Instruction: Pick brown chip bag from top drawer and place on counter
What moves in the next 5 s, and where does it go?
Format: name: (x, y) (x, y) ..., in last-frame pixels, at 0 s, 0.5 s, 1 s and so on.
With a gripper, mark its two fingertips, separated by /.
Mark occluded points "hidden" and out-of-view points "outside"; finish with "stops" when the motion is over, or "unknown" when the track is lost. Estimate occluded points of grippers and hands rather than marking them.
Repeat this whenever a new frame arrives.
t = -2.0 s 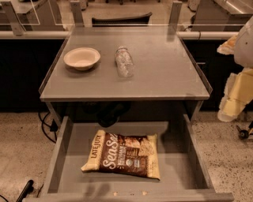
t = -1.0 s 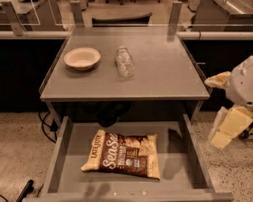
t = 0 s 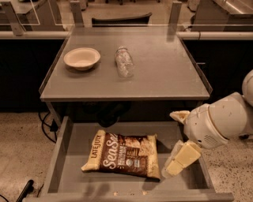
robot gripper: (165, 175)/(170, 115) (150, 180)/(161, 126) (138, 177)/(153, 129) (129, 170)/(146, 125) (121, 165)/(138, 121) (115, 172)/(133, 128) (112, 177)/(131, 133) (113, 168)/(130, 134) (113, 161)/(128, 137) (115, 157)/(126, 141) (115, 156)/(126, 141)

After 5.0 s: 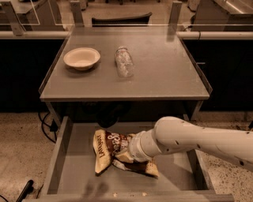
brown chip bag: (125, 153) (135, 154) (145, 156) (174, 134) (196, 90) (197, 78) (191, 64) (180, 42) (173, 42) (167, 54) (169, 62)
robot gripper: (115, 156)/(126, 141) (127, 157)/(137, 141) (139, 159)/(148, 140) (166, 138)/(177, 117) (185, 94)/(199, 73) (185, 82)/(199, 61) (181, 68)/(194, 47) (170, 46)/(182, 26) (163, 46)/(174, 28) (158, 57)/(167, 41) (161, 65)/(170, 50)

